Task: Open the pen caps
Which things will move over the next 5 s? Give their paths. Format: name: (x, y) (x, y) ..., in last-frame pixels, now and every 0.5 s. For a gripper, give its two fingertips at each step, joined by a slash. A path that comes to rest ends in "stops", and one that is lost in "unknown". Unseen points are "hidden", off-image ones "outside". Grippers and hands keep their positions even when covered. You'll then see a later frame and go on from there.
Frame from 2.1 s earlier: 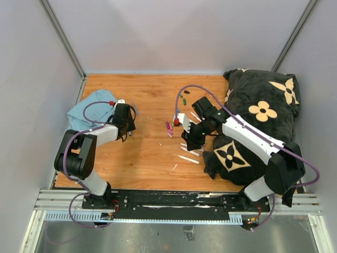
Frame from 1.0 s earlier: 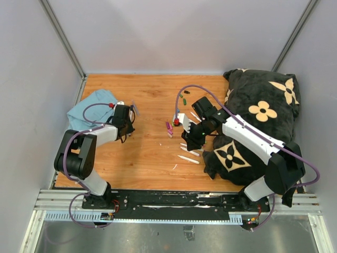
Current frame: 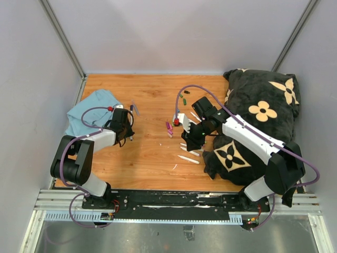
short white marker: (131, 131) (130, 131) (133, 133) (140, 142) (144, 144) (145, 145) (149, 147) (158, 144) (166, 140) (171, 138) (173, 137)
blue cap with white end: hidden hidden hidden hidden hidden hidden hidden (159, 135) (166, 130) (171, 128) (171, 128)
robot's left gripper: (128, 132)/(131, 131) (128, 133)/(131, 132) (131, 134)/(133, 134) (139, 143)/(141, 143) (143, 145)/(146, 145) (145, 143)/(147, 143) (149, 148)/(150, 148) (159, 142)/(160, 142) (166, 138)/(167, 139) (173, 138)/(174, 138) (174, 136)/(175, 136)
robot's right gripper: (188, 150)/(188, 145) (188, 150)/(188, 145) (187, 150)/(188, 146) (187, 150)/(188, 146) (187, 150)/(188, 146) (187, 150)/(188, 146) (184, 150)/(185, 145) (178, 150)/(179, 144) (175, 150)/(176, 141) (173, 147)/(174, 141) (172, 145)/(173, 144)

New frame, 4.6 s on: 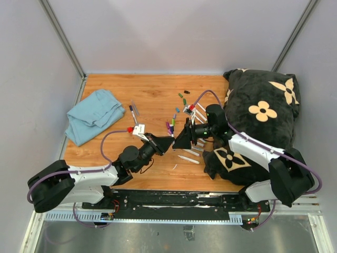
short white marker: (173, 138) (173, 137) (176, 137) (182, 138) (183, 140) (183, 141) (184, 141) (184, 141) (184, 142) (184, 145) (184, 153)
blue cap with white end: (172, 128) (171, 128) (174, 129) (178, 131) (179, 132) (179, 134) (180, 133) (180, 133) (179, 133) (174, 134) (163, 140)
robot's left gripper: (173, 137)/(174, 137) (174, 136)/(175, 136) (162, 132)/(171, 135) (163, 134)/(172, 138) (166, 135)/(174, 139) (169, 136)/(176, 138) (177, 132)/(181, 133) (182, 132)/(183, 132) (184, 132)/(184, 133) (172, 123)/(173, 123) (149, 113)/(150, 113)
robot's right gripper: (173, 146)/(174, 141) (173, 145)/(173, 144) (180, 141)/(180, 140) (184, 145)/(184, 145) (184, 147)/(184, 147) (185, 148)/(185, 147) (185, 148)/(185, 147) (185, 149)/(185, 146) (183, 144)/(183, 141) (179, 140)/(179, 139) (180, 151)/(180, 150)

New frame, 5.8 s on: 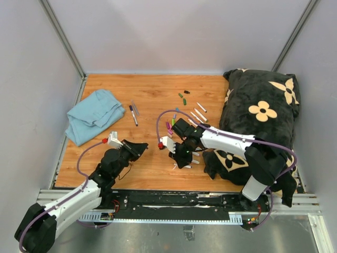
blue cap with white end: (146, 147) (150, 152) (151, 152) (154, 152) (158, 152) (159, 153) (160, 153) (162, 151) stops
robot's left gripper: (146, 144)/(146, 144) (150, 149)/(150, 148) (151, 149)/(151, 148) (153, 150)/(154, 149) (158, 150)/(159, 150) (159, 150)/(160, 150) (159, 151)/(160, 150) (156, 151)/(160, 148) (141, 136)/(156, 133) (131, 117)/(141, 114) (132, 119)/(138, 118)
robot's right gripper: (179, 167)/(179, 166) (182, 166)/(182, 165) (183, 165)/(183, 163) (183, 165)/(184, 162) (183, 165)/(183, 160) (182, 163)/(182, 157) (182, 161)/(183, 155) (182, 159)/(183, 153) (183, 156)/(184, 148) stops

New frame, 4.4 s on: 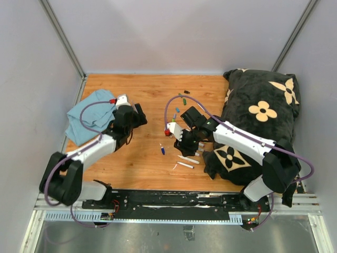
long white marker: hidden hidden hidden hidden (134, 126) (147, 128) (161, 130) (172, 132) (180, 133) (184, 133) (184, 135)
dark blue cap: hidden hidden hidden hidden hidden hidden hidden (172, 120) (180, 120) (183, 121) (182, 123)
robot's left gripper: (129, 119)/(144, 115) (131, 120)/(137, 118) (133, 119)/(136, 119) (130, 125)/(132, 125) (130, 133)/(131, 132) (147, 134)/(148, 134) (164, 137)/(165, 137) (171, 138)/(172, 138) (181, 139)/(182, 140) (185, 138)/(186, 139) (186, 139)/(187, 139)
robot's right gripper: (184, 155)/(185, 148) (183, 156)/(185, 149) (183, 156)/(184, 149) (183, 156)/(184, 149) (183, 153)/(184, 146) (184, 149)/(185, 141) (185, 145)/(188, 136) (185, 141)/(188, 132) (182, 137)/(184, 129) (182, 134)/(183, 132) (182, 135)/(183, 134)

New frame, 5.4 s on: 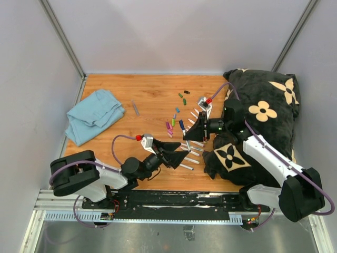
long white marker: (185, 136) (186, 142) (187, 145) (188, 146) (187, 145) (183, 150) (180, 163) (182, 169) stops
dark blue cap: (182, 124) (182, 131) (182, 134) (183, 133) (174, 124) (154, 112) (144, 128) (143, 154) (146, 155) (148, 156) (153, 151)
robot's left gripper: (181, 143)/(188, 151) (169, 132)/(174, 145) (177, 131)/(183, 138) (186, 133)/(187, 133) (184, 130)/(184, 131) (141, 91)/(142, 92) (143, 130)/(144, 130) (143, 151)/(144, 150) (146, 151)/(147, 150) (147, 154)/(148, 153) (148, 155)/(152, 150)
robot's right gripper: (183, 137)/(183, 136) (184, 145)/(184, 144) (185, 147)/(185, 146) (185, 148)/(185, 146) (182, 148)/(181, 147) (179, 152)/(179, 151) (178, 171)/(177, 170) (182, 172)/(183, 170) stops

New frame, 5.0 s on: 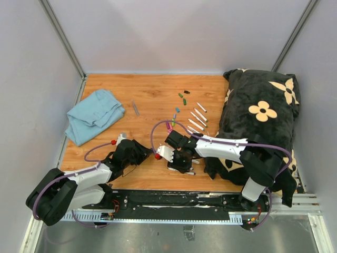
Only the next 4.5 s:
grey-lilac pen: (135, 108) hidden hidden hidden hidden hidden hidden hidden (166, 139) (169, 140)
robot's left gripper: (148, 155)/(152, 150) (142, 144)/(152, 139) (133, 118)/(146, 114) (132, 110)/(140, 108) (134, 112)/(138, 111) (135, 111)/(136, 111) (138, 116)/(139, 116) (155, 132)/(156, 132) (166, 145)/(166, 145) (170, 147)/(170, 147)
robot's right gripper: (182, 172)/(182, 168) (180, 170)/(181, 164) (187, 153)/(188, 145) (187, 152)/(188, 144) (187, 152)/(189, 144) (187, 152)/(189, 144) (191, 145)/(194, 135) (185, 146)/(187, 128) (187, 148)/(188, 133) (186, 148)/(187, 133)

